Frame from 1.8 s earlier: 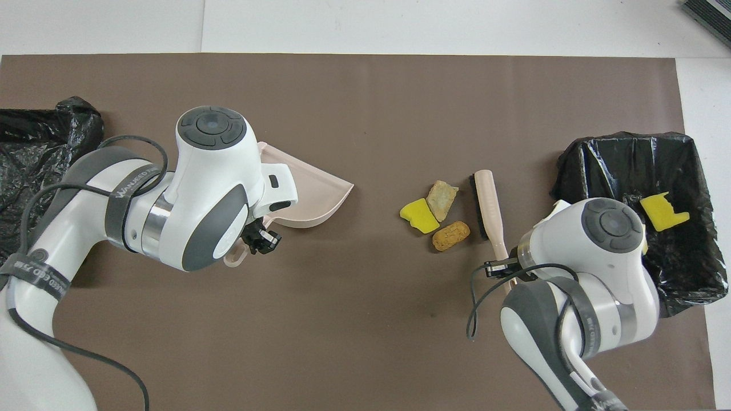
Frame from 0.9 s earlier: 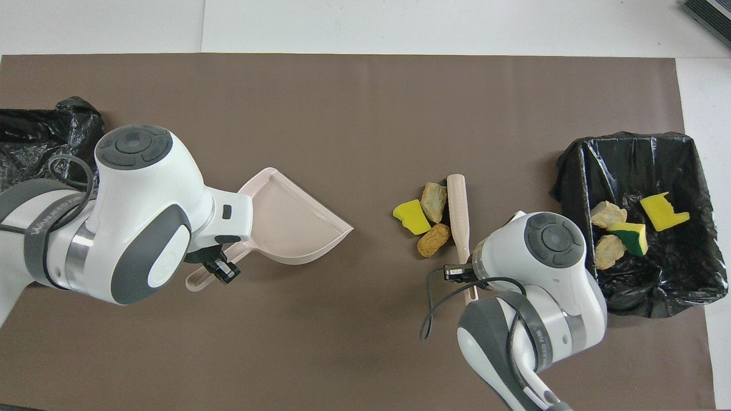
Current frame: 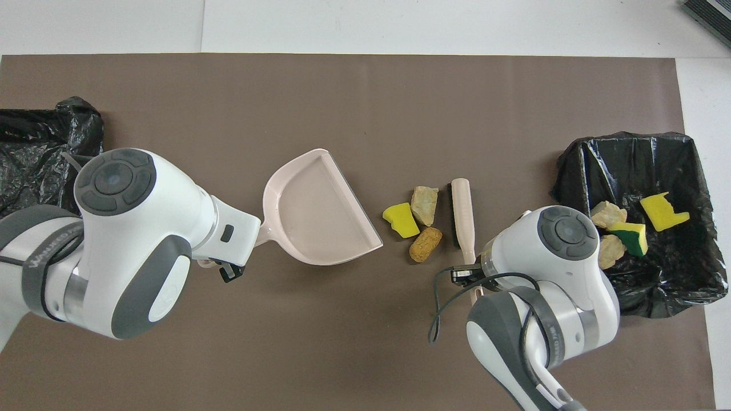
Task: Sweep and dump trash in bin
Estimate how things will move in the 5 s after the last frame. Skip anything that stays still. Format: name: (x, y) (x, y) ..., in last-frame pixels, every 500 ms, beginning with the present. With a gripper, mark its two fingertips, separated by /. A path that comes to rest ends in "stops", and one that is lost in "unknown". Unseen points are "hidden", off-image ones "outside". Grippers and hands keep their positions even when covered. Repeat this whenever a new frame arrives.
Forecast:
pink dustpan: (310, 212) (317, 235) (325, 251) (324, 252) (325, 252) (319, 244) (313, 237) (294, 219) (252, 196) (206, 176) (210, 156)
beige hand brush: (466, 234) (463, 238) (449, 242) (428, 240) (375, 257) (382, 250) (388, 244) (381, 269) (351, 308) (344, 327) (340, 336)
yellow sponge piece: (401, 219) (401, 219) (399, 220) (380, 224) (327, 248) (314, 242) (303, 236) (283, 221) (243, 200) (196, 181) (197, 161)
pale bread chunk: (425, 204) (425, 204) (421, 204) (401, 205) (339, 222) (329, 216) (321, 210) (296, 192) (251, 169) (199, 149) (194, 129)
brown nugget: (425, 244) (425, 244) (422, 244) (408, 250) (355, 282) (336, 272) (320, 264) (305, 245) (268, 215) (227, 185) (231, 156)
robot's left gripper: (239, 255)/(233, 240) (247, 270)/(244, 254) (252, 274)/(249, 259) (256, 278)/(253, 263) (261, 280)/(257, 265) (257, 278)/(253, 263) (249, 268)/(244, 254) (234, 260)/(227, 246) (198, 245)/(188, 233) (161, 234)/(146, 226) (183, 221)/(167, 218)
robot's right gripper: (478, 280)/(466, 280) (475, 286)/(463, 286) (461, 285)/(449, 286) (447, 282)/(435, 284) (397, 302)/(386, 305) (373, 308)/(362, 311) (410, 294)/(398, 298) (397, 317)/(384, 319) (354, 358)/(341, 359) (351, 375)/(339, 375) (355, 383)/(343, 384)

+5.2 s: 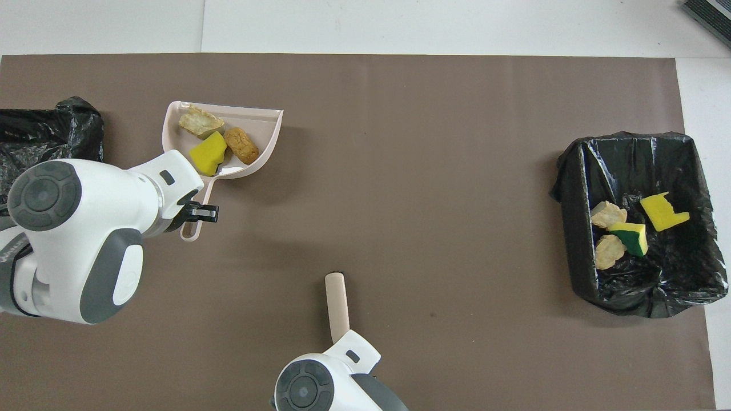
pink dustpan: (220, 148) (203, 135) (126, 135) (53, 158) hidden hidden (0, 205) (0, 206) (0, 207) hidden (11, 168)
yellow sponge piece: (207, 153) (191, 140) (114, 138) (35, 160) hidden hidden hidden hidden (0, 207) (6, 218) (6, 234)
pale bread chunk: (201, 121) (185, 107) (124, 101) (59, 126) hidden hidden hidden (3, 193) (23, 184) (15, 185) (10, 186)
brown nugget: (241, 145) (226, 130) (151, 140) (73, 171) hidden hidden hidden (1, 222) (16, 231) (23, 251) (23, 253)
robot's left gripper: (209, 212)/(193, 210) (192, 197)/(174, 195) (70, 197)/(54, 187) outside outside outside outside outside outside outside outside
robot's right gripper: (354, 385)/(342, 386) (351, 385)/(339, 386) (345, 378)/(332, 379) (364, 362)/(319, 363) (423, 307)/(372, 314) (512, 243)/(459, 251) (619, 215)/(564, 217) (704, 196)/(644, 194) (693, 195)/(633, 195) stops

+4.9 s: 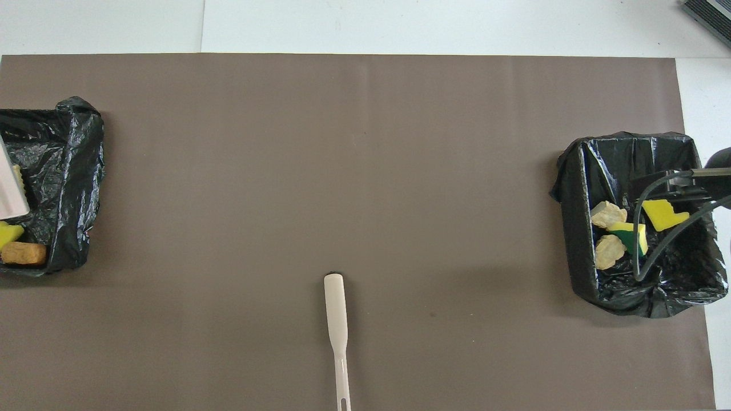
pink dustpan: (0, 177) (60, 140) (226, 147) (315, 166) (344, 182) (349, 186) (344, 185) stops
robot's left gripper: outside (14, 198)/outside (218, 205)/(200, 205) (317, 224)/(300, 223) (344, 242)/(329, 240) (348, 248)/(333, 247) (349, 249)/(334, 249) (344, 244)/(318, 244) (310, 219)/(267, 221) (241, 199)/(191, 207) (172, 197)/(117, 202)
robot's right gripper: (693, 195)/(633, 195) (693, 195)/(633, 195) (693, 195)/(633, 195) (693, 195)/(633, 195) (693, 195)/(633, 195) (693, 195)/(633, 195) (693, 195)/(633, 195) (694, 197)/(633, 196) (713, 199)/(657, 192) (707, 191)/(650, 186) (693, 186)/(632, 182)

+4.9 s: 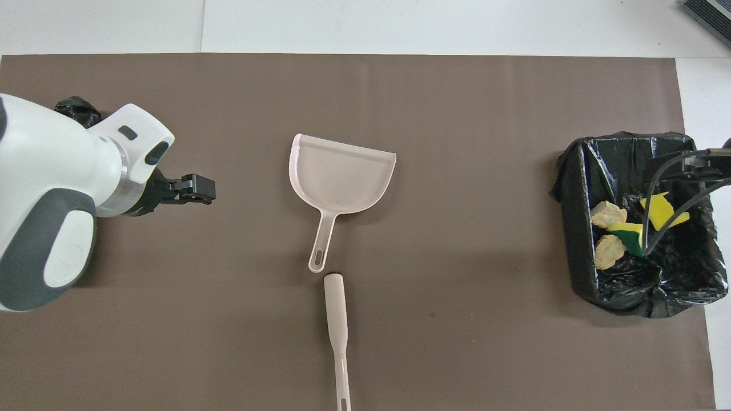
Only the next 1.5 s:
robot's left gripper: (185, 197)/(131, 202) (119, 212)/(55, 216) (101, 233)/(33, 236) (101, 216)/(33, 221)

